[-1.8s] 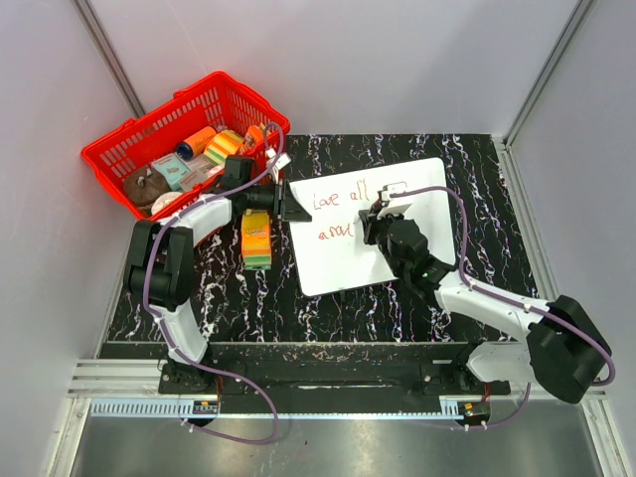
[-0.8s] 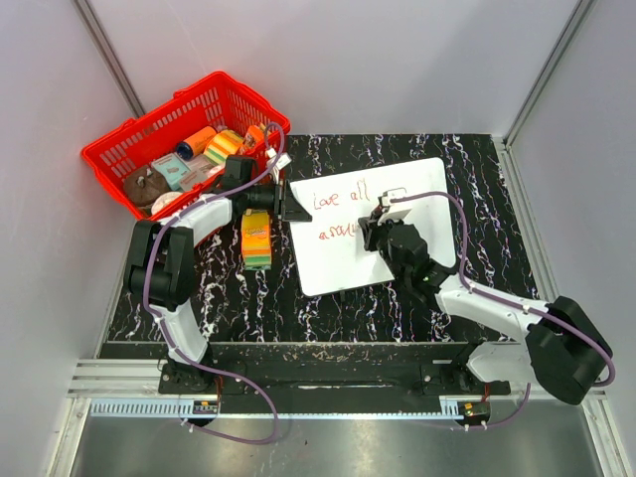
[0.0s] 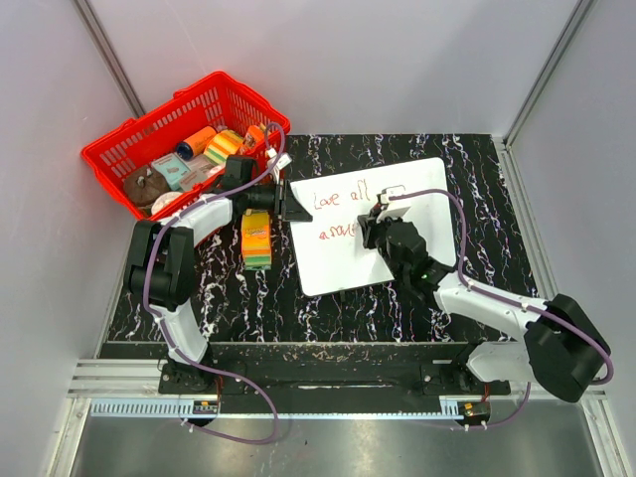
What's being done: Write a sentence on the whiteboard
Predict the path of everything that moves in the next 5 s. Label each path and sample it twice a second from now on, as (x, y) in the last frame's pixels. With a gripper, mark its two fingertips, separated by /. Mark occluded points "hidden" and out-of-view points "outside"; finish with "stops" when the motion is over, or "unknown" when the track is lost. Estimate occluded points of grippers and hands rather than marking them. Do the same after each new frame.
red marker pen: (370, 215) (371, 212) (373, 212) (377, 215) (382, 215) (386, 211) (383, 209) (381, 209) (381, 212) (383, 214) (385, 209)
robot's right gripper: (364, 216)/(364, 216) (365, 212)/(365, 212) (367, 211)/(368, 211) (371, 217)/(371, 216) (377, 214)/(377, 214) (382, 212)/(382, 212) (379, 209)/(379, 209) (375, 210)/(376, 209) (376, 217)/(376, 216) (378, 216)/(379, 216) (381, 209)/(381, 209)

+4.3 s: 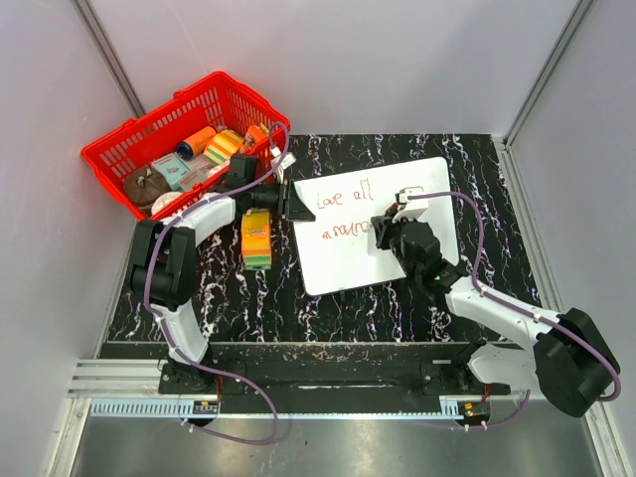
red marker pen: (383, 216) (385, 211) (386, 203) (386, 203) (387, 207) (388, 213) (395, 216) (399, 210) (399, 206) (399, 206) (403, 213)
robot's right gripper: (377, 218)/(377, 218) (379, 212)/(380, 212) (381, 199)/(381, 199) (381, 200)/(381, 200) (381, 207)/(381, 207) (383, 215)/(383, 215) (389, 217)/(389, 217) (395, 210)/(396, 210) (395, 205)/(396, 205) (395, 204)/(395, 204) (400, 214)/(400, 214)

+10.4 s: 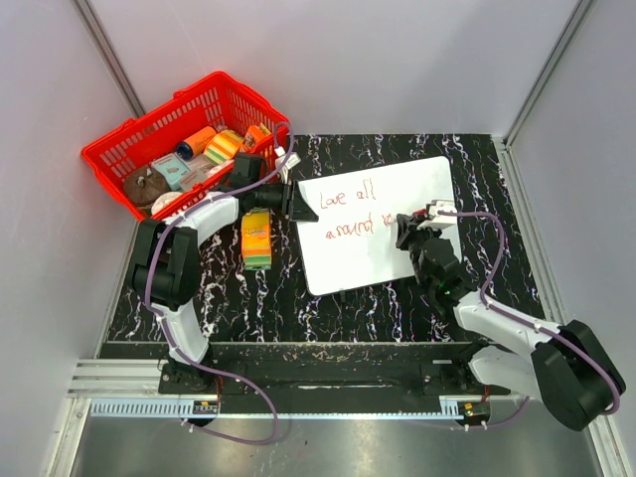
robot's right gripper: (403, 215)/(403, 215) (404, 220)/(404, 220) (408, 228)/(408, 228) (405, 209)/(405, 209) (413, 206)/(413, 206) (412, 211)/(413, 211) (407, 212)/(408, 212) (410, 223)/(410, 223) (411, 213)/(411, 213) stops

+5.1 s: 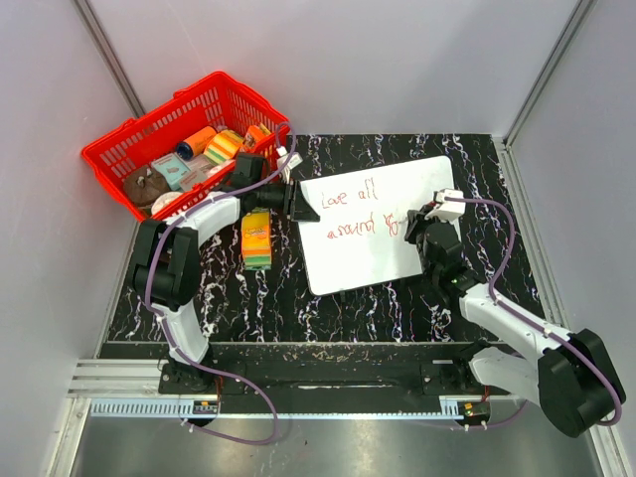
red marker pen: (417, 213) (421, 218) (423, 221) (422, 212) (422, 212) (424, 215) (428, 220) (437, 214) (439, 216) (438, 222) (427, 244)
robot's left gripper: (315, 217)/(319, 218) (315, 217)/(319, 218) (315, 217)/(319, 218) (315, 217)/(319, 218) (315, 217)/(319, 219) (315, 217)/(319, 219) (315, 217)/(319, 219) (316, 217)/(320, 218) (310, 216)/(320, 222) (280, 207)/(303, 221) (243, 209)/(275, 214)
robot's right gripper: (415, 212)/(415, 212) (417, 218)/(417, 218) (419, 222)/(420, 222) (420, 212)/(420, 212) (421, 211)/(421, 211) (422, 215)/(422, 215) (424, 222)/(424, 222) (434, 210)/(434, 210) (435, 213)/(435, 213) (437, 217)/(437, 217) (407, 247)/(407, 247)

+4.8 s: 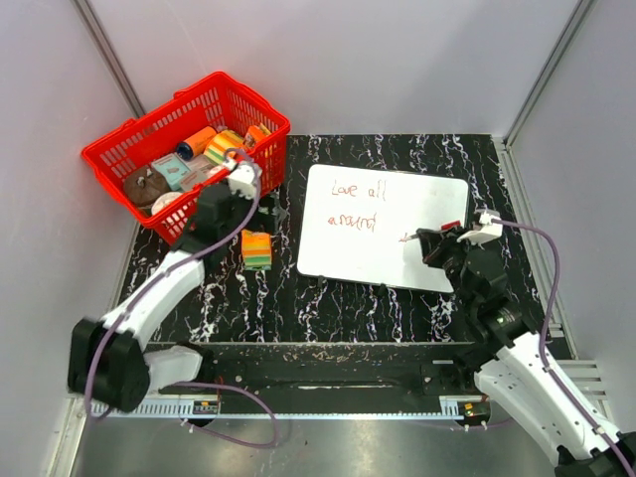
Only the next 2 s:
red marker pen: (434, 232) (411, 270) (395, 305) (394, 325) (394, 325)
robot's left gripper: (254, 202)/(285, 211) (236, 219)/(266, 217) (231, 220)/(262, 217) (233, 223)/(264, 221) (231, 225)/(262, 224)
robot's right gripper: (423, 230)/(423, 230) (392, 296)/(393, 296) (387, 289)/(394, 305) (384, 276)/(399, 295) (411, 233)/(443, 242)

